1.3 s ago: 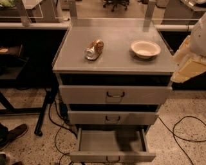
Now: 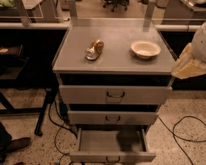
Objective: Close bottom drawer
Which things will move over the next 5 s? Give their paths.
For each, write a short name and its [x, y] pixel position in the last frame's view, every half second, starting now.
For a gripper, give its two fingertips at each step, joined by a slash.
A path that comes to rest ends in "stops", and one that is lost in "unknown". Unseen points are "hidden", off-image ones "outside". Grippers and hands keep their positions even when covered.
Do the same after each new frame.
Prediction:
robot gripper: [173, 75]/[172, 70] [164, 101]/[163, 96] [158, 124]/[157, 120] [155, 140]/[154, 136] [154, 144]/[153, 141] [154, 148]/[153, 145] [154, 151]/[153, 148] [153, 155]/[152, 152] [153, 159]/[152, 156] [151, 162]/[150, 160] [149, 164]/[148, 164]

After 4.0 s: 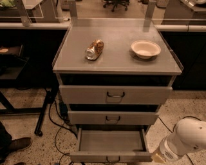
robot gripper: [153, 159]/[152, 156] [151, 162]/[150, 160] [149, 164]/[148, 164] [150, 164]/[150, 164] [150, 164]/[149, 164] [148, 164]/[147, 164] [145, 164]/[144, 164] [140, 164]/[140, 164] [137, 164]/[137, 162] [136, 163]/[136, 160] [134, 158]/[134, 155]

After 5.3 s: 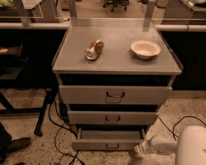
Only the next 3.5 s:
gray drawer with metal handle: [112, 137] [112, 136] [112, 133] [111, 131] stops
robot gripper: [135, 150]/[135, 147] [135, 148]/[135, 146] [135, 144]/[135, 141] [135, 138]/[135, 135] [135, 137]/[135, 134] [135, 136]/[135, 133] [135, 135]/[135, 132] [137, 139]/[137, 136]

